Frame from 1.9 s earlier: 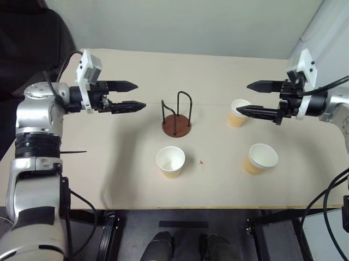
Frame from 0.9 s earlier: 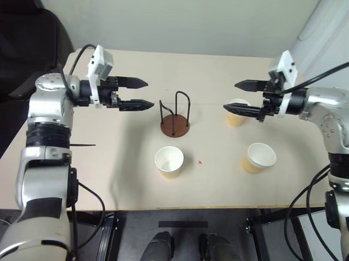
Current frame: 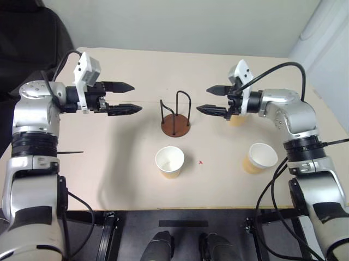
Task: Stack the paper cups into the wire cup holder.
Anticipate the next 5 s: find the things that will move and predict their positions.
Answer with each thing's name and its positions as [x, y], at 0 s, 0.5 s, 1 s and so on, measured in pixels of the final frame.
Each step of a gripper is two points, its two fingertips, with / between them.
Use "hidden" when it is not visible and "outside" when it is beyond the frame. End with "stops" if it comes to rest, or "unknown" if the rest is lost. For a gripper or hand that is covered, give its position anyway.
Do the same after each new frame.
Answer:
wire cup holder with wooden base: [176, 117] [176, 117] [176, 117] [177, 116] [179, 115] [179, 115] [179, 115] [180, 115] [181, 103] [206, 108] [219, 124]
left gripper: [135, 88]/[143, 108] [148, 103]/[154, 122] [160, 107]/[164, 127] [170, 106]/[174, 125] [174, 108]/[179, 127] [176, 109]/[182, 127] [179, 110]/[186, 126] [183, 117]/[186, 121] [185, 105]/[187, 108] [208, 110]/[209, 113] [220, 125]/[221, 128]
right gripper: [206, 90]/[196, 108] [211, 88]/[202, 109] [223, 84]/[213, 109] [227, 82]/[215, 108] [228, 82]/[216, 108] [229, 82]/[217, 108] [229, 82]/[218, 108] [229, 82]/[218, 108] [227, 83]/[215, 110] [230, 84]/[217, 112] [246, 86]/[231, 114]

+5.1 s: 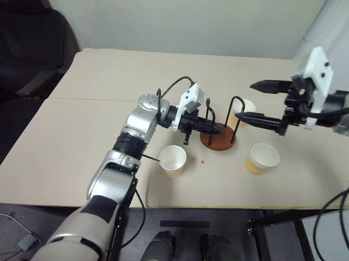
wire cup holder with wooden base: [220, 127] [220, 134] [216, 142] [215, 145] stops
left gripper: [222, 128]/[222, 132] [222, 135]/[222, 138] [218, 137]/[216, 148] [217, 137]/[213, 157] [213, 136]/[208, 159] [206, 135]/[202, 157] [199, 133]/[196, 155] [188, 120]/[186, 141] [176, 107]/[177, 128] [172, 107]/[173, 129] [169, 107]/[170, 129]
right gripper: [250, 86]/[234, 114] [278, 111]/[264, 136] [279, 106]/[264, 133] [279, 104]/[264, 130] [278, 104]/[263, 130] [277, 103]/[262, 129] [276, 102]/[261, 129] [273, 99]/[259, 125] [264, 94]/[251, 120] [250, 99]/[241, 123] [243, 101]/[237, 124]

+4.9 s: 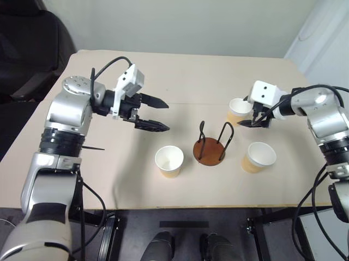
paper cup: [238, 112] [238, 112] [236, 102] [232, 90] [222, 101] [217, 115] [219, 122] [217, 135] [215, 141] stops
left gripper: [169, 107]/[170, 129] [168, 107]/[169, 129] [167, 108]/[169, 130] [167, 109]/[168, 131] [166, 108]/[167, 130] [166, 97]/[166, 122] [168, 89]/[166, 114] [169, 88]/[168, 113] [172, 87]/[170, 113] [174, 84]/[172, 111] [174, 84]/[172, 111]
right gripper: [243, 100]/[237, 123] [242, 106]/[238, 127] [240, 101]/[235, 117] [239, 92]/[232, 105] [229, 105]/[224, 115] [224, 119]/[220, 128] [226, 126]/[223, 135] [218, 113]/[217, 127] [237, 127]/[237, 144] [258, 150]/[258, 166] [255, 157]/[254, 173]

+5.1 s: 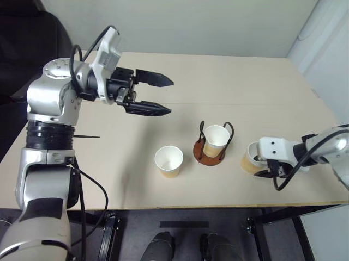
paper cup: [258, 158] [257, 133] [230, 93] [223, 117] [220, 126] [216, 138] [218, 138] [218, 138] stops
left gripper: [174, 84]/[172, 111] [171, 86]/[170, 113] [173, 87]/[171, 113] [172, 88]/[171, 114] [173, 88]/[171, 114] [172, 90]/[170, 116] [169, 107]/[167, 133] [177, 121]/[173, 144] [182, 130]/[176, 152] [178, 141]/[172, 158] [177, 141]/[177, 146]
right gripper: [254, 158]/[253, 175] [256, 137]/[254, 144] [231, 101]/[227, 109] [225, 125]/[223, 130] [222, 132]/[221, 138] [216, 126]/[224, 148] [213, 86]/[210, 117] [226, 92]/[223, 126] [230, 101]/[227, 135] [232, 104]/[228, 136] [246, 104]/[240, 133]

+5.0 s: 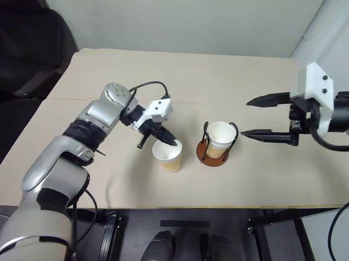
wire cup holder with wooden base: [215, 146] [215, 146] [216, 146] [217, 146] [217, 146] [219, 147] [220, 148] [220, 148] [223, 150] stops
paper cup: [219, 142] [219, 142] [220, 142] [221, 142] [221, 142] [224, 143] [224, 144] [225, 144] [227, 145] stops
paper cup: [221, 138] [221, 138] [222, 138] [223, 139] [224, 139] [226, 140] [227, 141] [227, 141] [230, 142] stops
paper cup: [168, 155] [174, 132] [196, 116] [214, 109] [217, 114] [220, 119] [219, 118] [220, 118] [223, 119] [230, 117] [229, 122]
left gripper: [177, 141]/[177, 146] [183, 115]/[184, 121] [204, 97]/[206, 103] [220, 91]/[222, 96] [224, 96]/[225, 102] [226, 101]/[227, 108] [229, 100]/[223, 115] [227, 100]/[226, 116] [229, 105]/[232, 112] [237, 104]/[239, 110] [235, 108]/[238, 115]
right gripper: [246, 104]/[240, 133] [256, 108]/[251, 138] [257, 111]/[252, 140] [258, 112]/[253, 141] [257, 114]/[253, 143] [257, 115]/[253, 143] [258, 114]/[253, 143] [258, 113]/[254, 142] [260, 114]/[255, 142] stops

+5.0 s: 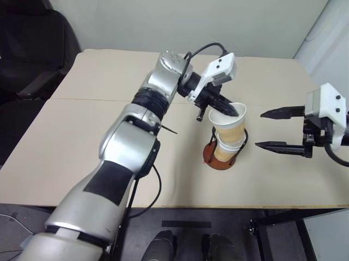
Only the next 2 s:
paper cup: [227, 145] [222, 146] stops
paper cup: [230, 142] [223, 142] stops
paper cup: [229, 122] [223, 131] [225, 136] stops
left gripper: [235, 108]/[238, 115] [232, 115]/[231, 127] [228, 104]/[226, 121] [175, 83]/[179, 96] [139, 74]/[147, 84]
right gripper: [260, 116]/[255, 144] [260, 117]/[255, 145] [260, 116]/[255, 143] [262, 109]/[255, 132] [263, 102]/[254, 123]

